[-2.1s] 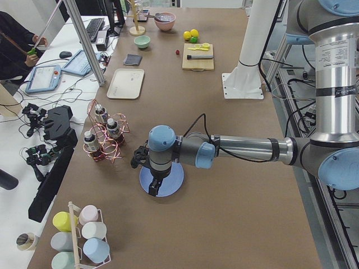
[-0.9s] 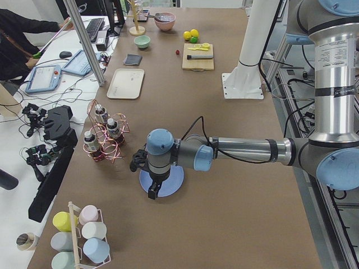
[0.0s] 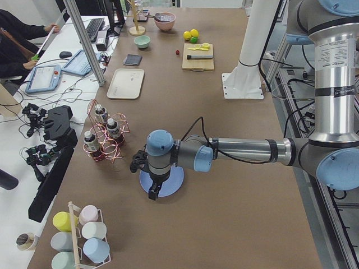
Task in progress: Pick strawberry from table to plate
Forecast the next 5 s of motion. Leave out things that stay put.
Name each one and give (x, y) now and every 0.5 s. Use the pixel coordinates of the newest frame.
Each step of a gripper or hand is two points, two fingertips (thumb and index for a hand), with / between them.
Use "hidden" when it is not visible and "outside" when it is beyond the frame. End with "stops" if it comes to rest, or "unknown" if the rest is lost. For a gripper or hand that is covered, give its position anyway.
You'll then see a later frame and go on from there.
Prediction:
hand on the left: (34, 61)/(36, 63) (27, 73)/(29, 76) (27, 73)/(29, 76) (27, 71)/(30, 73) (28, 68)/(31, 71) outside outside outside outside outside outside
hand on the right: (55, 26)/(59, 29) (46, 44)/(49, 46) (43, 48)/(46, 50) (41, 49)/(44, 52) (39, 51)/(43, 54) outside outside outside outside outside outside
robot's left gripper: (155, 197)/(164, 178) (155, 196)/(163, 178) (153, 196)/(161, 177) (152, 207)/(160, 188) (151, 217)/(160, 197) (156, 210)/(162, 191) (148, 202)/(153, 183) (144, 198)/(150, 181) (147, 202)/(153, 186) (150, 201)/(154, 189) (153, 195)/(155, 191)
robot's right gripper: (174, 6)/(174, 2) (174, 6)/(174, 1) (174, 6)/(174, 1) (173, 6)/(173, 1) (170, 8)/(170, 4) (167, 16)/(168, 11) (166, 18)/(167, 14) (165, 19)/(167, 15) stops

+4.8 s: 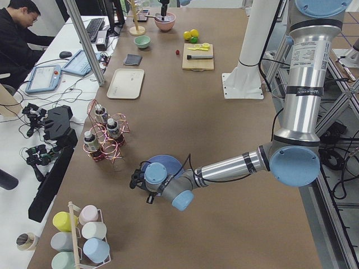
blue plate: (162, 176) (161, 167) (161, 153) (164, 126) (168, 98) (172, 84) (175, 83) (178, 82) stops
hand on the right: outside outside outside outside outside outside outside outside (43, 48)/(47, 50) (42, 50)/(45, 52) (38, 54)/(42, 56)
robot's left gripper: (153, 196)/(154, 191) (154, 190)/(154, 189) (151, 168)/(152, 167) (153, 134)/(154, 133) (167, 107)/(167, 106) (176, 92)/(176, 92) (180, 93)/(180, 92) (179, 93)/(178, 86) (178, 94)/(176, 82) (177, 94)/(175, 82) (175, 92)/(173, 80)
robot's right gripper: (163, 21)/(165, 17) (163, 20)/(165, 16) (163, 20)/(165, 16) (163, 25)/(165, 20) (165, 33)/(167, 29) (169, 44)/(170, 39) (172, 48)/(173, 43) (174, 52)/(175, 46) (176, 53)/(176, 48) (177, 55)/(178, 50) (174, 53)/(175, 50)

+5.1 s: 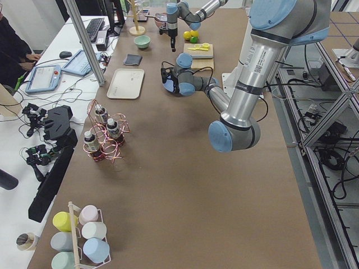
red strawberry: (173, 50) (176, 59) (179, 67) (180, 74) (181, 79) (180, 81) stops
robot's left gripper: (173, 92)/(172, 80) (157, 106)/(160, 94) (145, 121)/(151, 109) (146, 137)/(153, 125) (146, 145)/(153, 132) (145, 147)/(152, 134) (145, 150)/(152, 136) (142, 159)/(150, 145) (136, 191)/(146, 173) (144, 205)/(153, 185) (147, 206)/(156, 186)
robot's right gripper: (173, 52)/(174, 50) (170, 55)/(171, 53) (177, 68)/(178, 66) (182, 77)/(182, 75) (180, 81)/(181, 78) (179, 84)/(179, 82) (179, 82)/(180, 75) (176, 61)/(178, 54) (172, 34)/(171, 27) (173, 12)/(173, 6) (176, 3)/outside

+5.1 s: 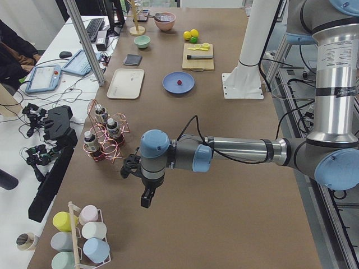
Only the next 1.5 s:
hand on the right: (38, 57)/(40, 59) (41, 48)/(44, 51) (43, 47)/(46, 50) (44, 47)/(48, 49)

